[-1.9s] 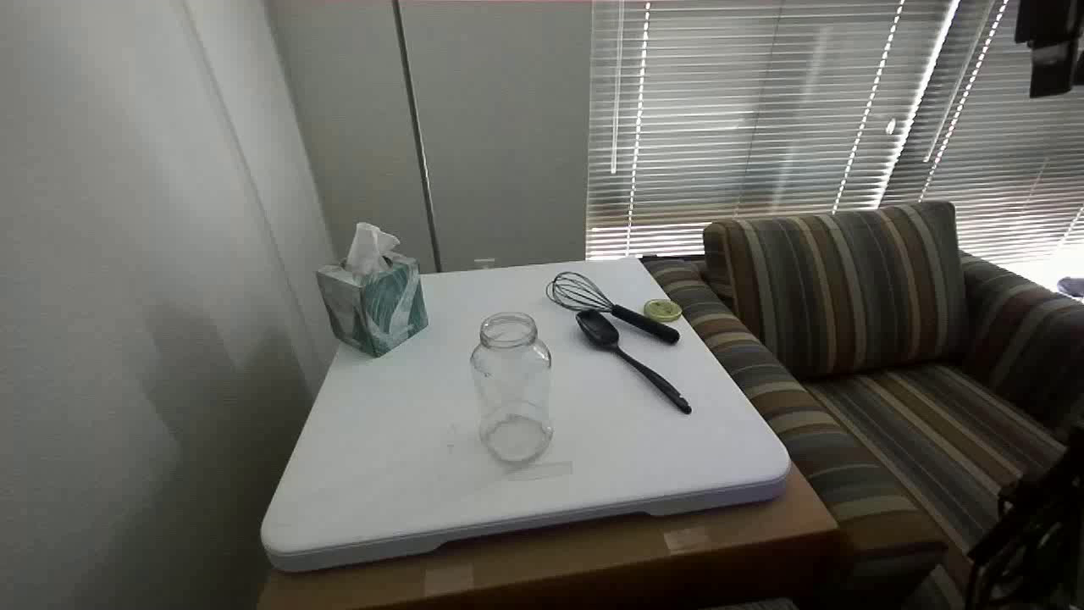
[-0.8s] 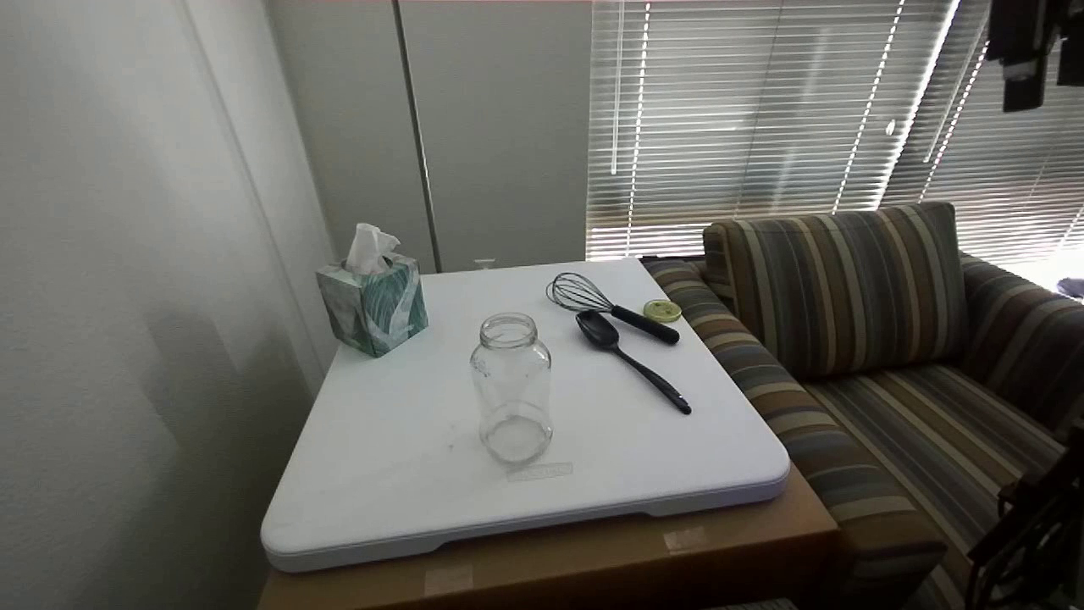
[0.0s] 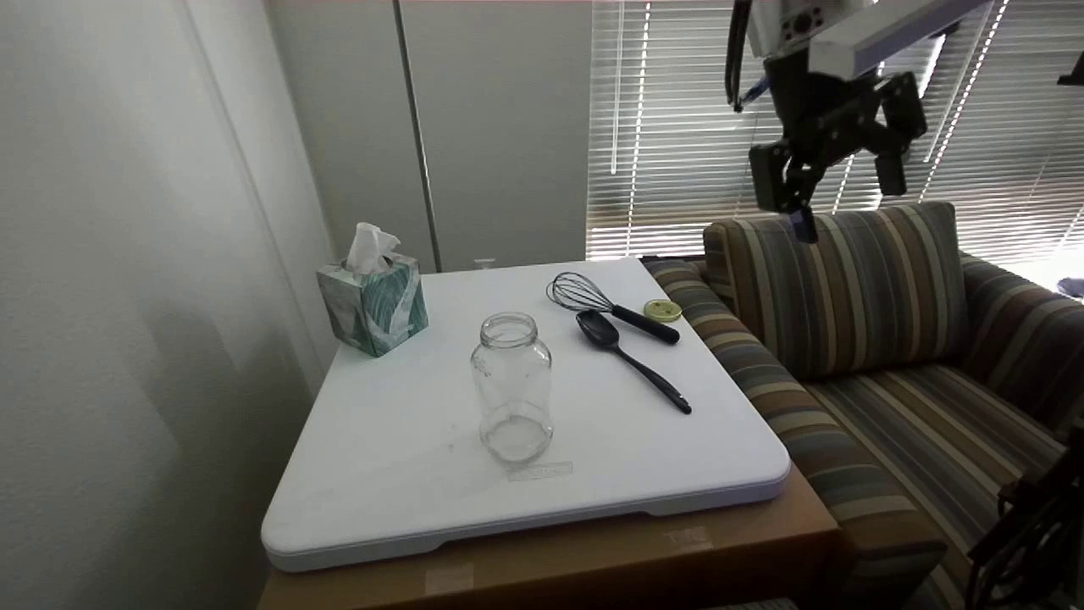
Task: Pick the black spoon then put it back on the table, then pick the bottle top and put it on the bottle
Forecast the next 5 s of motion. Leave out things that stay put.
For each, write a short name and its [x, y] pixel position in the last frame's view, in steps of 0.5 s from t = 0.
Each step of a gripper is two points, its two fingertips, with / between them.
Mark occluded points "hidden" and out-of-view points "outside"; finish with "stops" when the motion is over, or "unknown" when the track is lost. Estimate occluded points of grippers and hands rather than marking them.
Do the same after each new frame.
gripper: [884, 193]/[808, 236] [860, 242]/[779, 282] [748, 264]/[686, 286] [713, 281]/[663, 298] [705, 298]/[654, 317] [668, 311]/[621, 329] [670, 338]/[623, 356] [670, 355]/[626, 368] [644, 363]/[622, 369] [633, 368]/[626, 370] [623, 355]/[617, 359]

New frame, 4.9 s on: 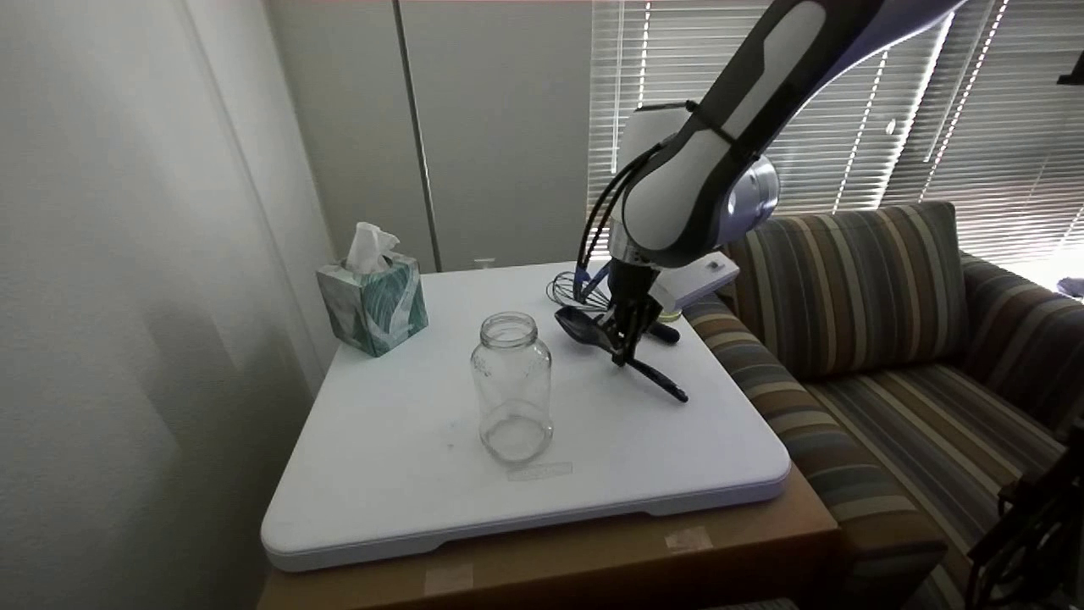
black spoon: [615, 351] [607, 321] [604, 312] [602, 313] [605, 309] [604, 324] [603, 334] stops
gripper: [625, 359]/[619, 362] [616, 330]/[612, 333] [615, 320]/[612, 324] [613, 321]/[610, 324] [617, 315]/[613, 319] [614, 333]/[609, 337] [617, 327]/[601, 339] [623, 284]/[588, 305] [688, 265]/[647, 281] [717, 290]/[672, 300] [707, 291]/[662, 300]

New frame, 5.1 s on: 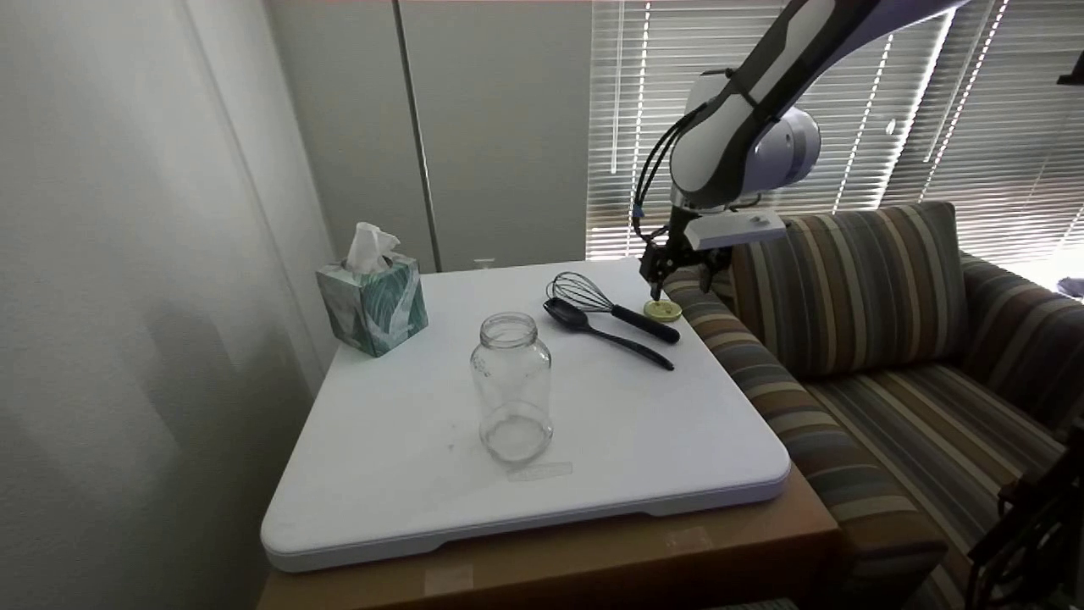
gold jar lid: [662, 310] [662, 310] [662, 310] [662, 310] [662, 310] [662, 310] [662, 311] [648, 292] [620, 248] [578, 237] [528, 248]
gripper: [701, 290]/[657, 298] [677, 280]/[636, 286] [680, 297]/[638, 299] [675, 305]/[632, 307] [676, 308]/[632, 309] [677, 308]/[638, 309] [677, 308]/[646, 308] [662, 294]/[631, 295] [636, 237]/[606, 242] [583, 225]/[555, 234] [528, 240]/[503, 254]

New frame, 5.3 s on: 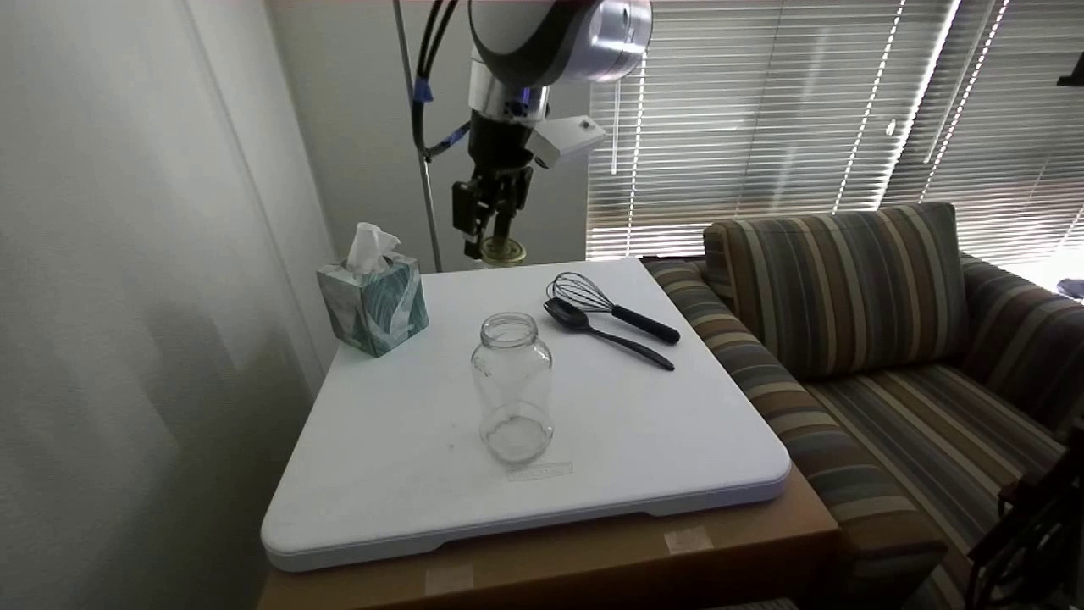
gold jar lid: [501, 252] [487, 254] [472, 255] [480, 267] [503, 285] [527, 304] [530, 314] [526, 315] [516, 320] stops
gripper: [498, 240]/[474, 255] [452, 243]/[429, 260] [443, 250]/[424, 270] [460, 239]/[445, 259] [485, 261]/[473, 282] [510, 289]/[500, 314] [511, 304]/[502, 332] [504, 300]/[495, 329] [493, 307]/[485, 338] stops

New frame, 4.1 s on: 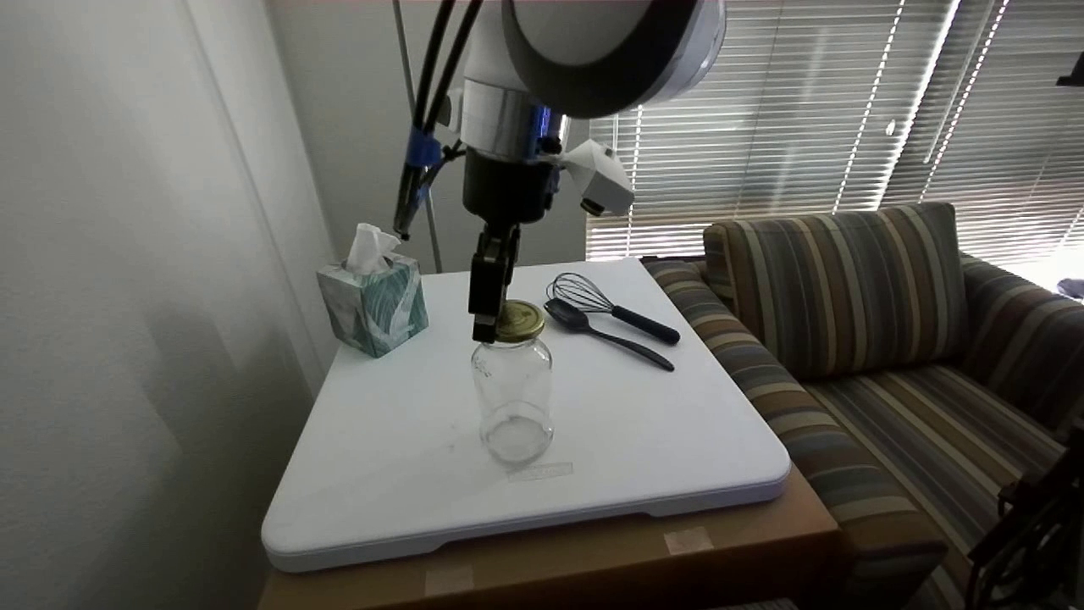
gripper: [492, 304]/[484, 335] [486, 311]/[478, 343] [489, 309]/[481, 340] [496, 309]/[488, 339] [506, 316]/[497, 351] [502, 275]/[488, 313] [494, 237]/[474, 270] [514, 257]/[501, 275] [515, 301]/[515, 302] [524, 297]/[523, 297] [520, 292]/[519, 292]

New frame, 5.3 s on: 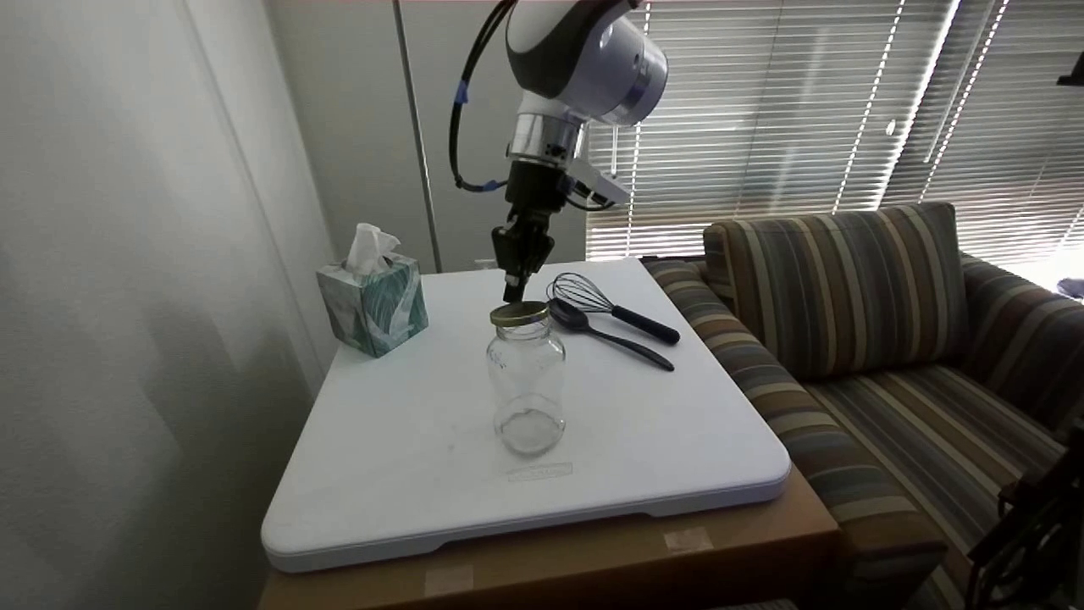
gripper: [513, 303]/[513, 303] [505, 308]/[504, 308] [507, 305]/[506, 305] [510, 309]/[510, 309] [508, 310]/[508, 310] [505, 310]/[505, 310] [505, 308]/[505, 308] [505, 303]/[505, 303] [509, 300]/[509, 300] [503, 273]/[503, 273] [502, 223]/[495, 222]

